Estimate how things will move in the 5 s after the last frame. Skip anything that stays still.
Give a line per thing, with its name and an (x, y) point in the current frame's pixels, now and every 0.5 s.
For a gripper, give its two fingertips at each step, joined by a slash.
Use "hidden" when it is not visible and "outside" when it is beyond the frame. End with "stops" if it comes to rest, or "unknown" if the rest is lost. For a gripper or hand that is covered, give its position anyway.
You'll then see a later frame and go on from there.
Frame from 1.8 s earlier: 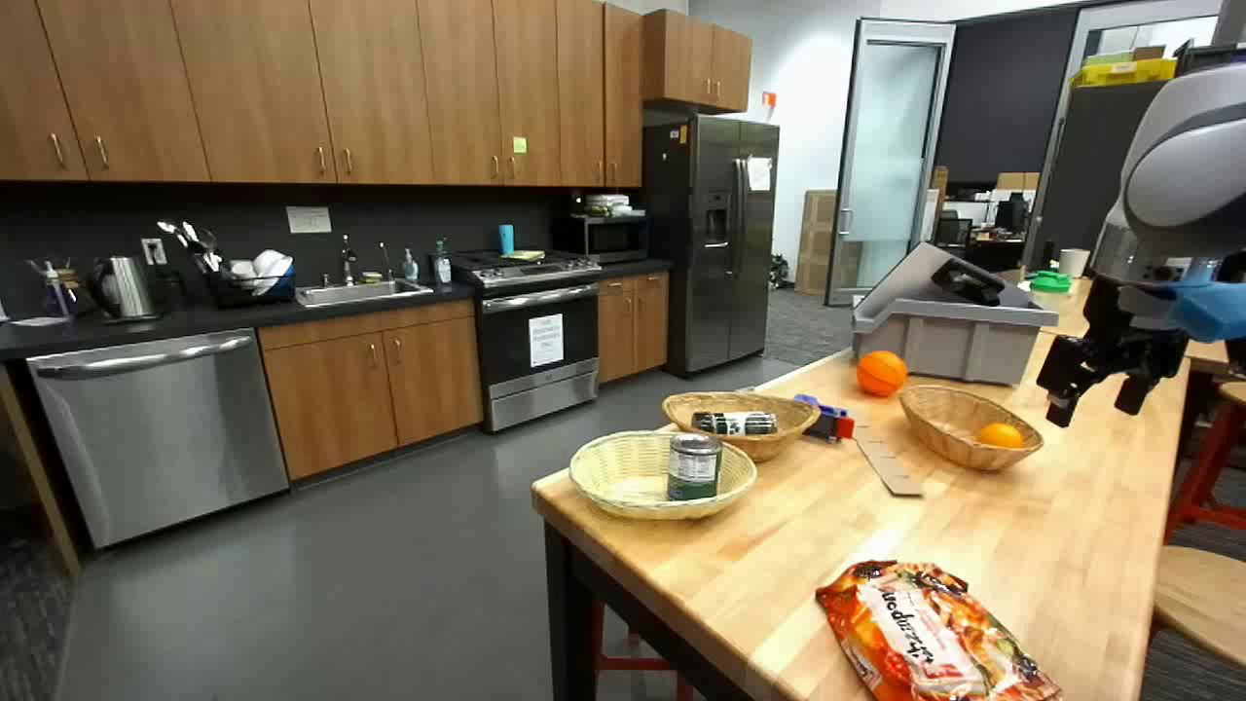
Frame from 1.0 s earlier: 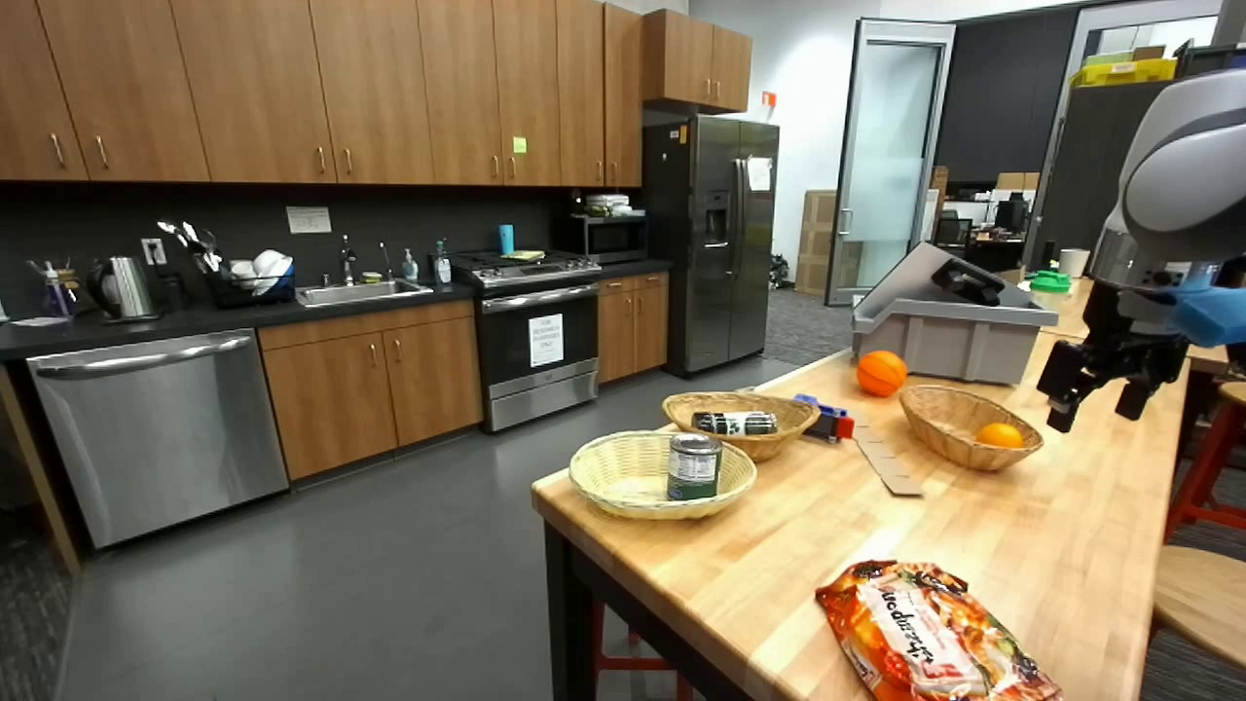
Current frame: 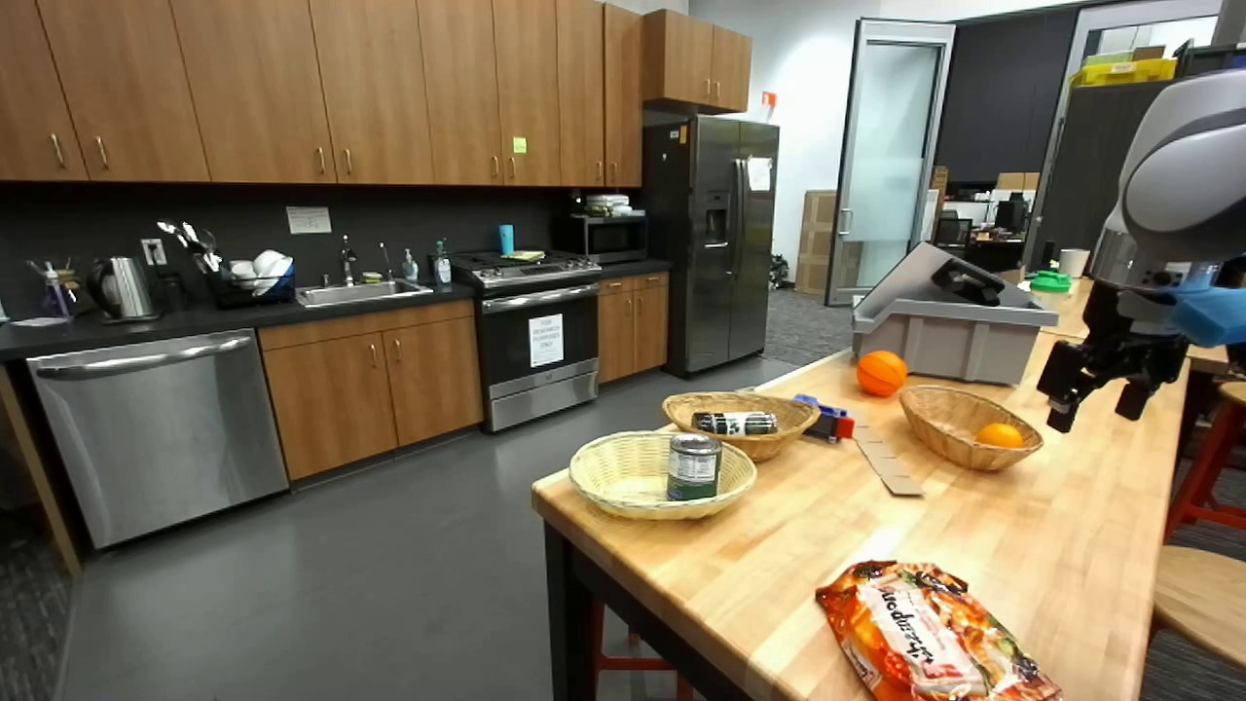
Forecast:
gripper: (1120, 419)/(1058, 431) (1120, 419)/(1058, 431) (1120, 419)/(1058, 431) (1120, 419)/(1058, 431) (1120, 415)/(1058, 428) (1111, 405)/(1058, 421) (1082, 397)/(1048, 419) (1039, 388)/(1021, 417) (1003, 379)/(1001, 414) (977, 369)/(983, 408) (962, 361)/(965, 400)

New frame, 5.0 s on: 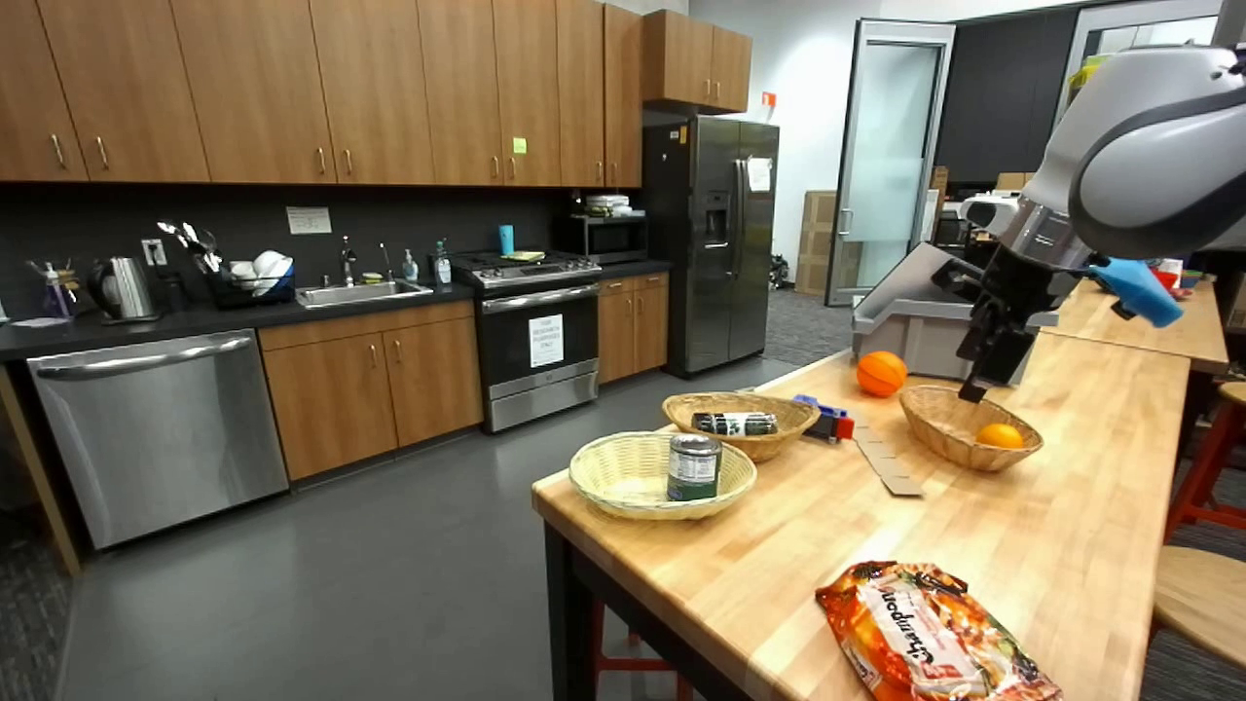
gripper: (962, 361)/(965, 400) (942, 369)/(948, 408) (909, 358)/(914, 395) (865, 337)/(869, 372) (862, 342)/(860, 373) (881, 359)/(874, 387) (860, 358)/(853, 386) (855, 372)/(848, 400) (856, 387)/(847, 414) (850, 364)/(839, 391) (861, 361)/(852, 389)

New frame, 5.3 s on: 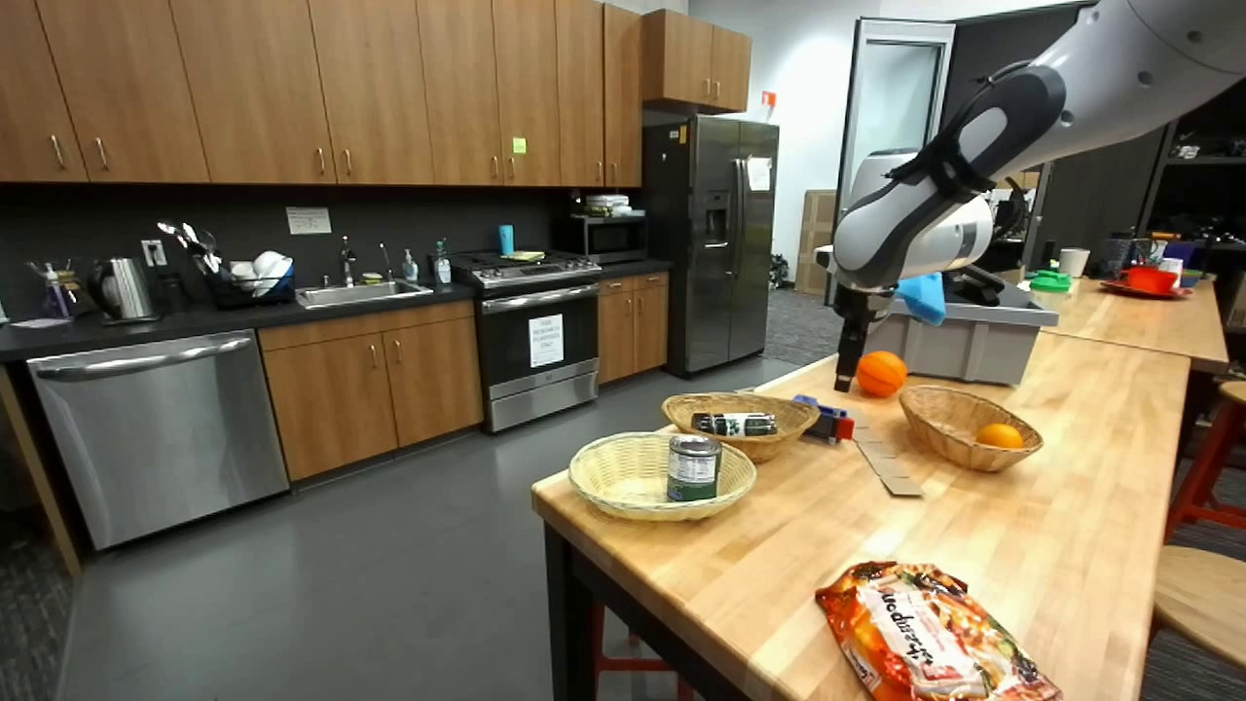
gripper: (847, 363)/(841, 391) (833, 363)/(830, 392) (832, 376)/(831, 403) (829, 392)/(828, 419) (839, 390)/(835, 417) (835, 390)/(830, 416) (827, 395)/(822, 422) (822, 407)/(815, 434) (819, 410)/(814, 427) (831, 401)/(825, 414) (835, 402)/(829, 416)

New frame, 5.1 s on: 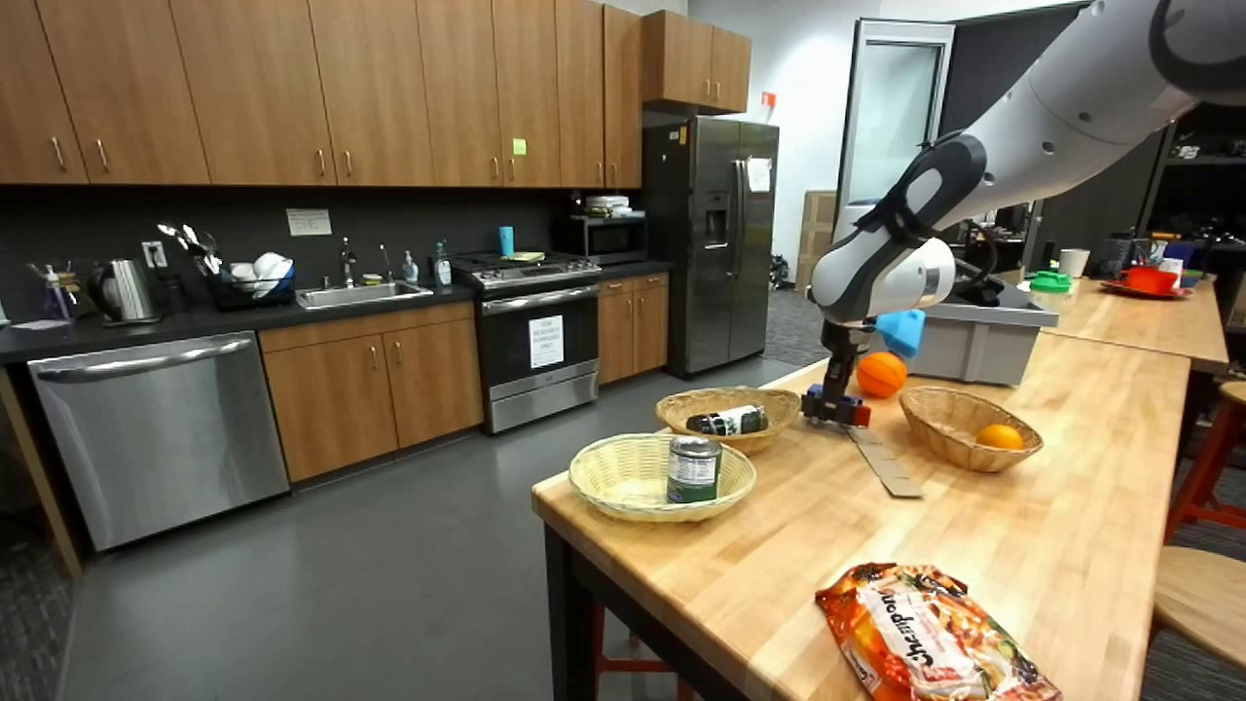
blue and red toy truck: (833, 409) (838, 410) (851, 421) (876, 419) (895, 425) (918, 459) (934, 480) (944, 485) stops
gripper: (835, 403)/(830, 416) (840, 404)/(834, 417) (853, 415)/(846, 428) (879, 415)/(870, 428) (899, 420)/(888, 434) (916, 445)/(905, 460) (950, 494)/(936, 511) (949, 482)/(934, 499) (953, 480)/(938, 497) (956, 473)/(934, 498) (959, 463)/(930, 495)

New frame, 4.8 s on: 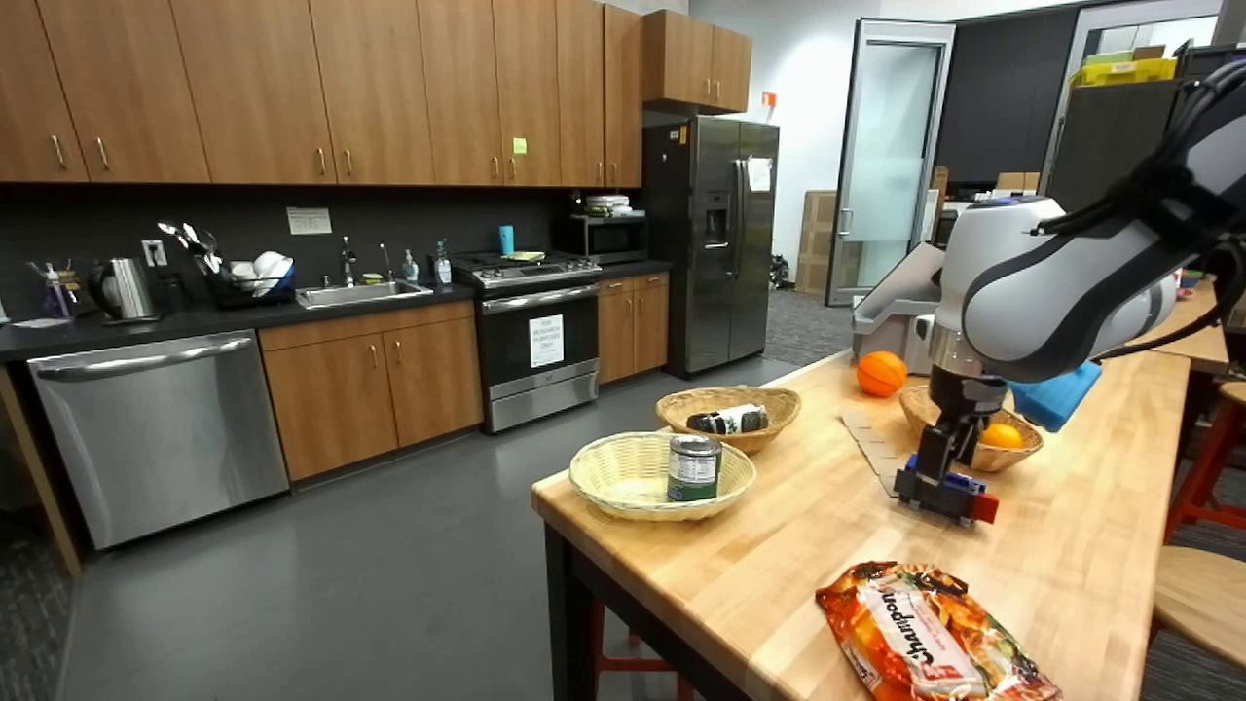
gripper: (959, 465)/(931, 496) (958, 452)/(929, 484) (957, 433)/(930, 466) (957, 433)/(930, 466) (954, 428)/(928, 461) (921, 388)/(897, 420) (864, 365)/(846, 396) (820, 348)/(807, 380) (798, 341)/(791, 372) (777, 336)/(783, 367) (750, 332)/(766, 363)

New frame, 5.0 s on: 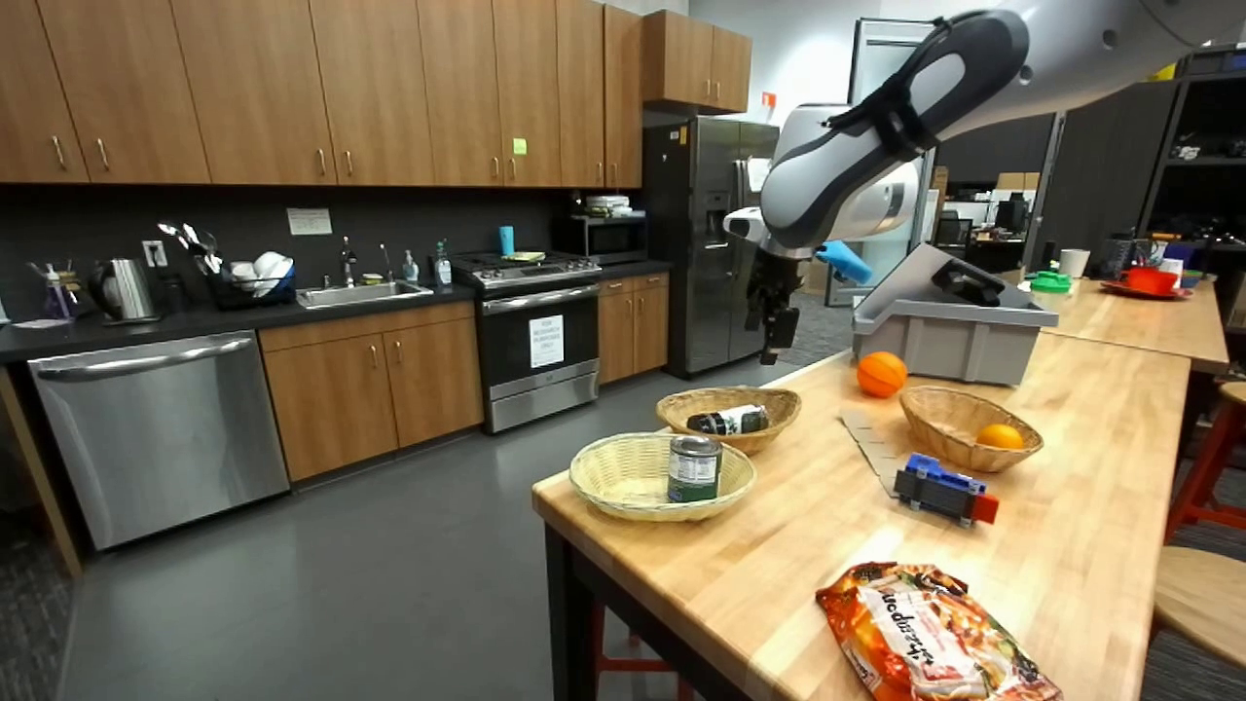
gripper: (750, 332)/(766, 363) (746, 330)/(760, 363) (746, 347)/(757, 382) (742, 369)/(757, 406) (737, 364)/(754, 402) (731, 347)/(745, 383) (742, 371)/(755, 406) (739, 384)/(752, 419) (726, 393)/(739, 428) (719, 404)/(731, 438) (721, 411)/(730, 435)

